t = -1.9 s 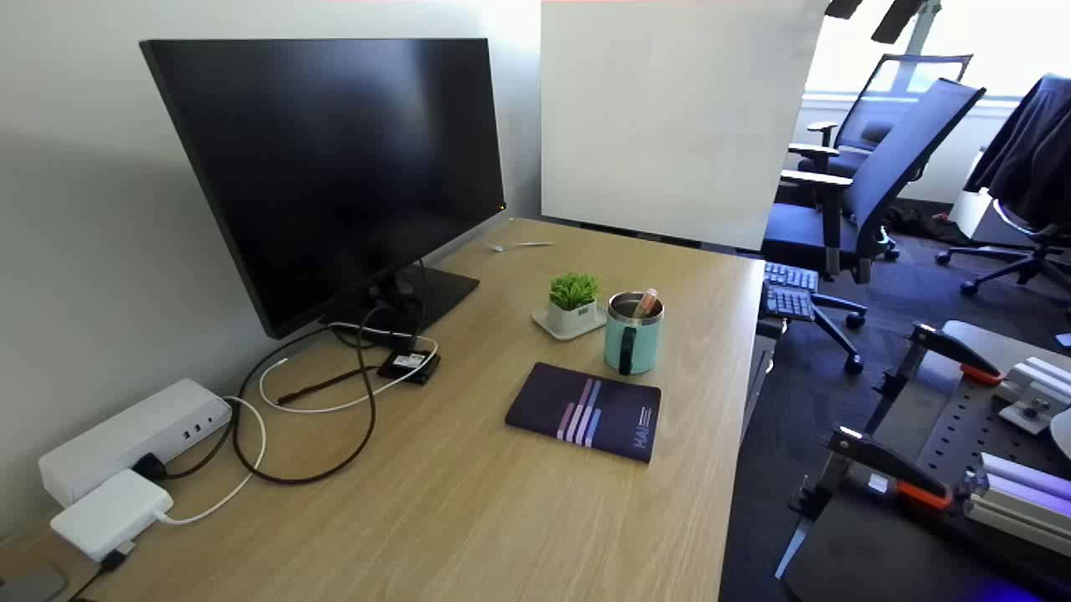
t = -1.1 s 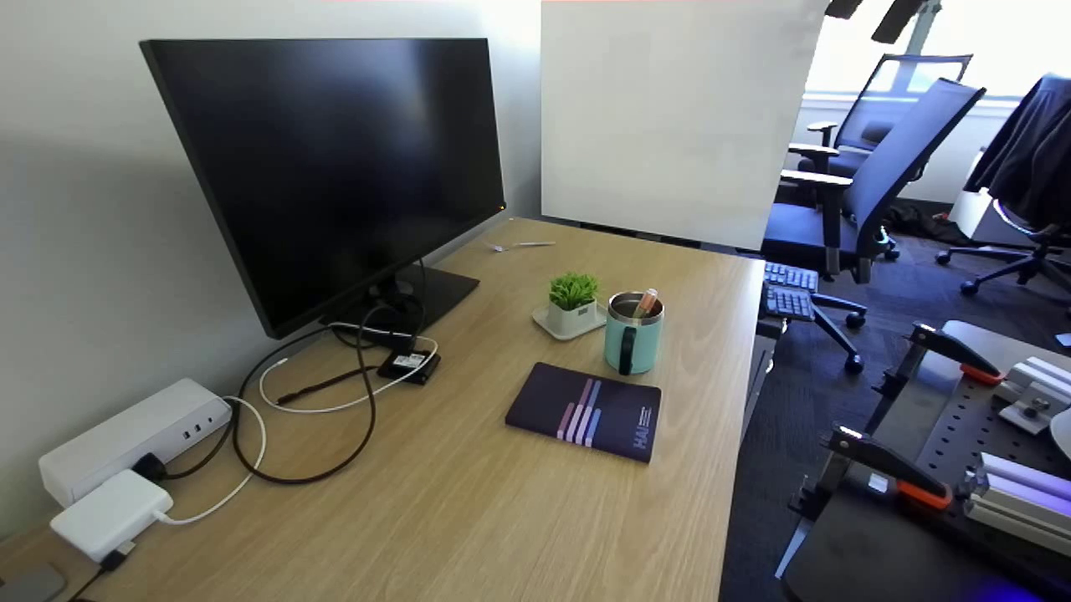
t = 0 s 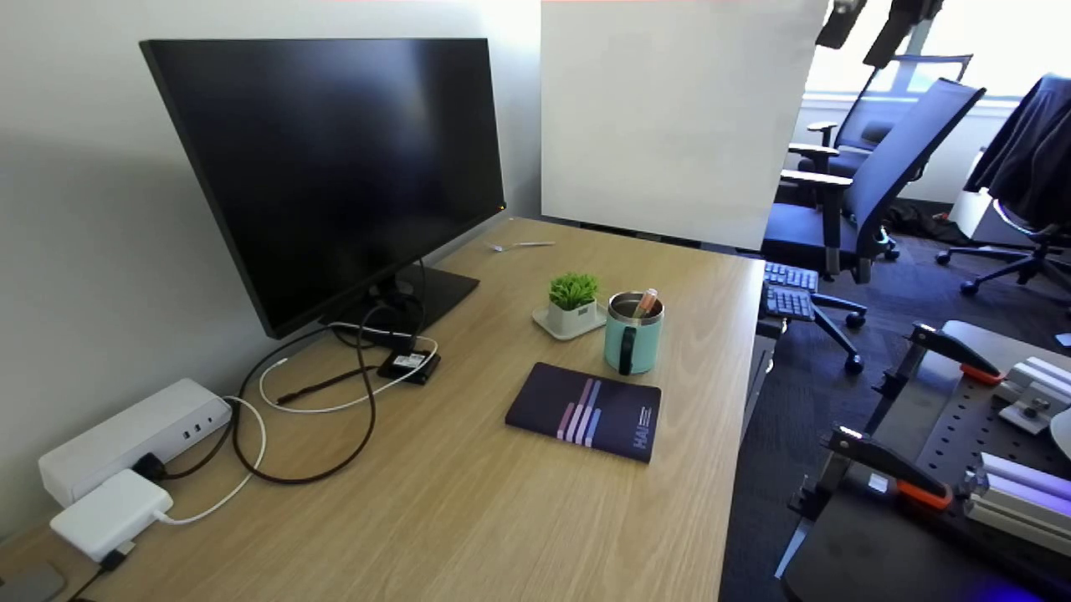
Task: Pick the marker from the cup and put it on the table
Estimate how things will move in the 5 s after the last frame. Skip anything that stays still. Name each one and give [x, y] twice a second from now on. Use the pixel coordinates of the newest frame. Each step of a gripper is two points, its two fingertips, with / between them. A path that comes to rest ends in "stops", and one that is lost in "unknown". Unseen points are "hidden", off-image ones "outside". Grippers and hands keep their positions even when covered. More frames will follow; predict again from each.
gripper: [867, 62]/[827, 46] [813, 148]/[762, 150] [754, 179]/[692, 198] [715, 201]/[652, 228] [696, 221]/[636, 247] [700, 243]/[643, 269] [701, 247]/[644, 273] [700, 247]/[644, 273] [686, 234]/[630, 252] [659, 260]/[605, 271] [658, 261]/[608, 269]

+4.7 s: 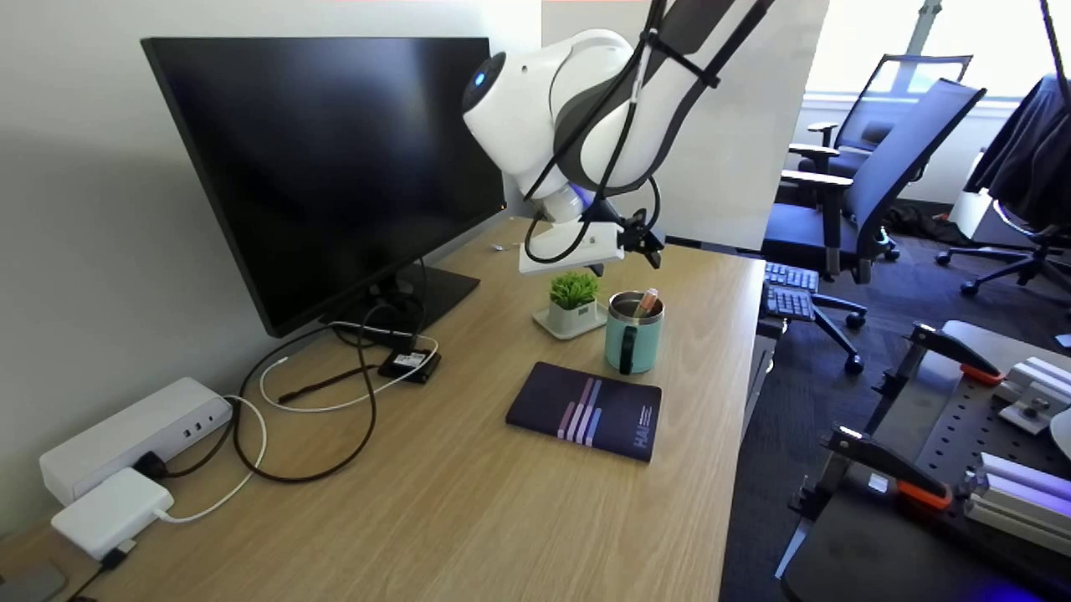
gripper: [653, 262]/[602, 271] [662, 266]/[613, 273] [667, 281]/[618, 286] [675, 276]/[627, 281] [675, 277]/[634, 281] [660, 285]/[634, 287] [660, 284]/[633, 286] [660, 294]/[634, 296] [660, 291]/[635, 293] [657, 294]/[634, 296] [649, 294]/[634, 295]

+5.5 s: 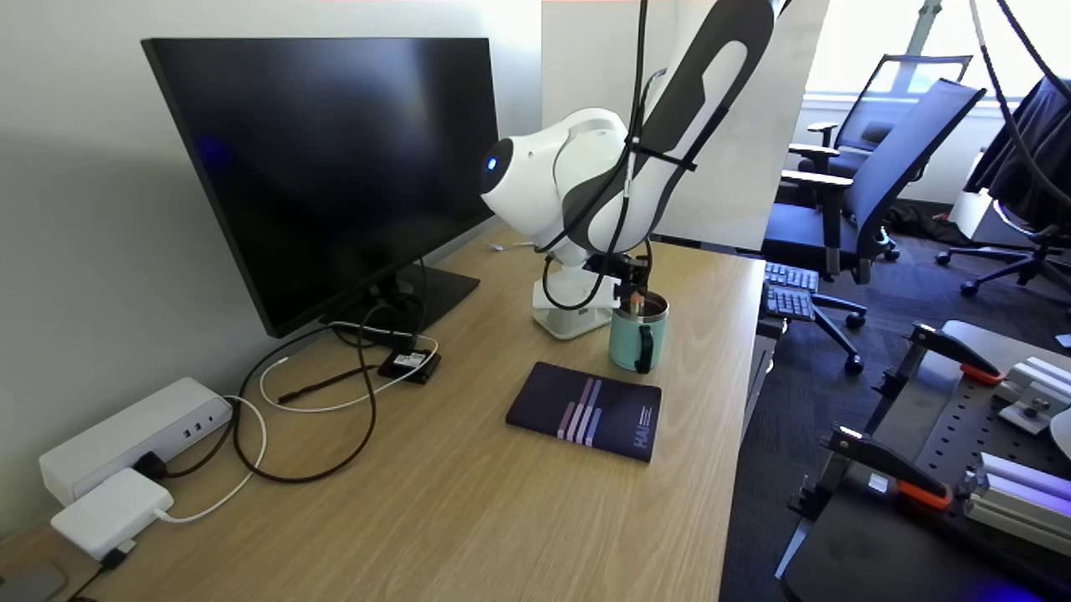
orange marker: [633, 324] [624, 310] [625, 278] [612, 239] [586, 201] [573, 260] [561, 319] [550, 376] [569, 398] [588, 421] [593, 436]
gripper: [642, 290]/[631, 291] [631, 276]/[620, 277] [627, 240]/[615, 241] [638, 198]/[626, 200] [595, 160]/[580, 161] [548, 196]/[532, 194] [531, 277]/[516, 276] [549, 332]/[533, 331] [591, 343]/[577, 345] [585, 374]/[571, 378] [589, 402]/[575, 405]

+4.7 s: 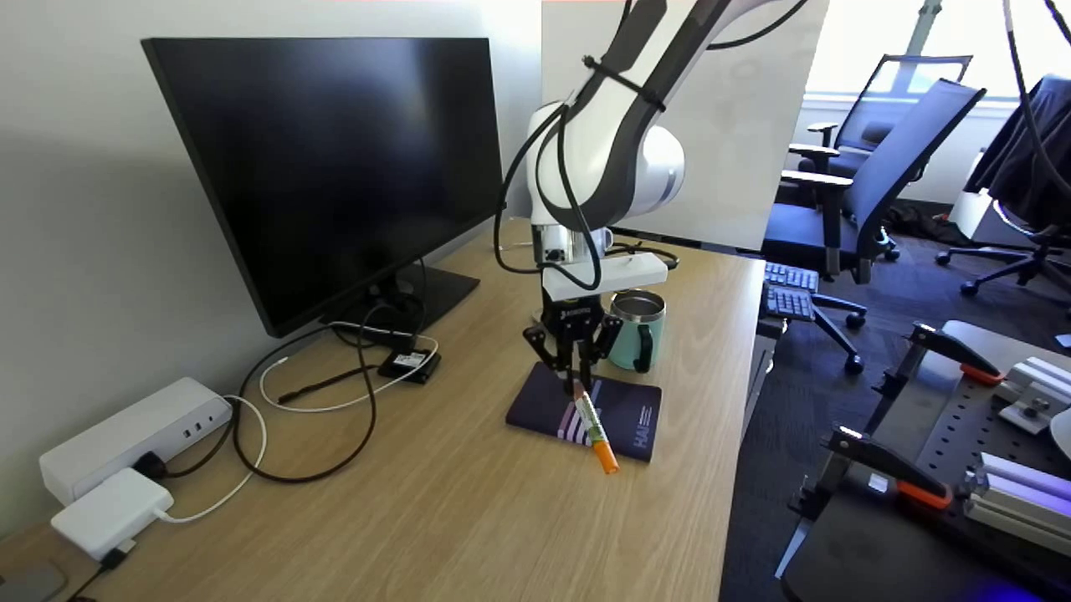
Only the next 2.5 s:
orange marker: [594, 428] [592, 440] [591, 451] stops
gripper: [585, 386]/[572, 390] [588, 406]/[575, 409] [587, 410]/[568, 416] [593, 383]/[545, 394] [563, 308]/[508, 317] [552, 266]/[496, 275]

